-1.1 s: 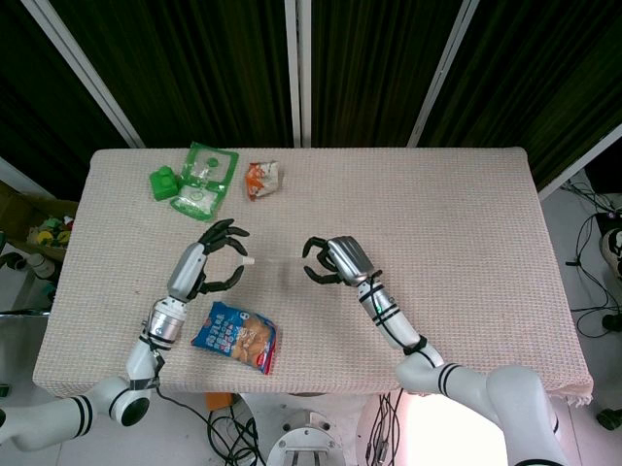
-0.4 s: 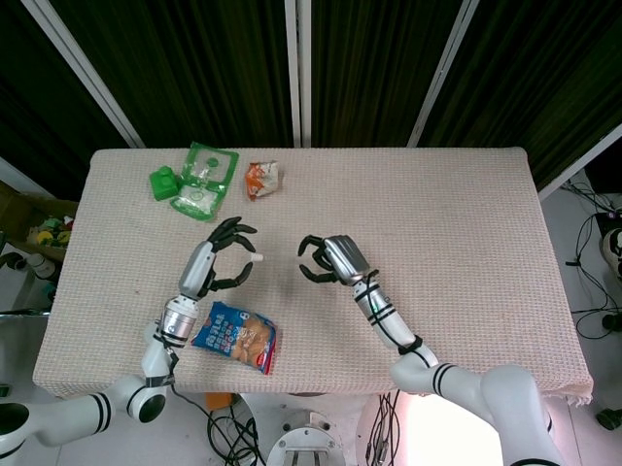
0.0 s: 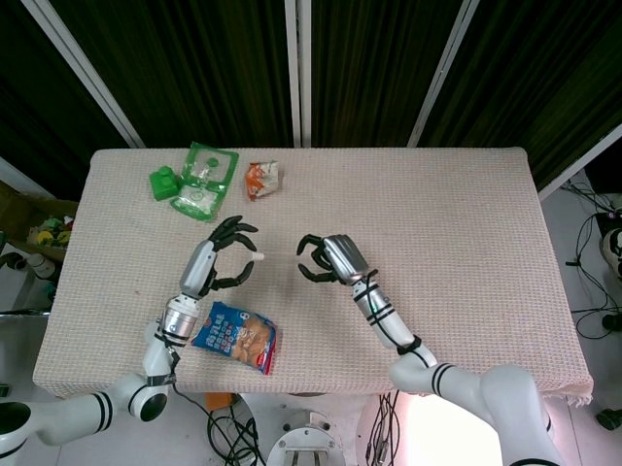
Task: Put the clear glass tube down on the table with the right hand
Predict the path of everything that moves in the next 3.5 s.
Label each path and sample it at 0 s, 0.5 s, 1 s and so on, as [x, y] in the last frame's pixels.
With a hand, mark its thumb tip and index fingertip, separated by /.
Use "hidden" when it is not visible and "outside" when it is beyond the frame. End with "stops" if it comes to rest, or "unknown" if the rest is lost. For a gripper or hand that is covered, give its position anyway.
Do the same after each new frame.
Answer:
small white stopper: [258, 256] [258, 257] [258, 258] [260, 258] [263, 255] [265, 267] [266, 273] [266, 273]
left robot hand: [253, 261]/[256, 250] [253, 262]/[256, 251] [253, 263]/[257, 252] [254, 264]/[258, 251] [243, 263]/[245, 235] [213, 260]/[210, 230] [160, 272]/[155, 240] [90, 293]/[86, 258]
right robot hand: [298, 264]/[297, 254] [297, 264]/[296, 254] [294, 264]/[293, 254] [296, 264]/[294, 254] [304, 263]/[303, 252] [305, 269]/[304, 256] [361, 273]/[365, 243] [452, 274]/[464, 217]

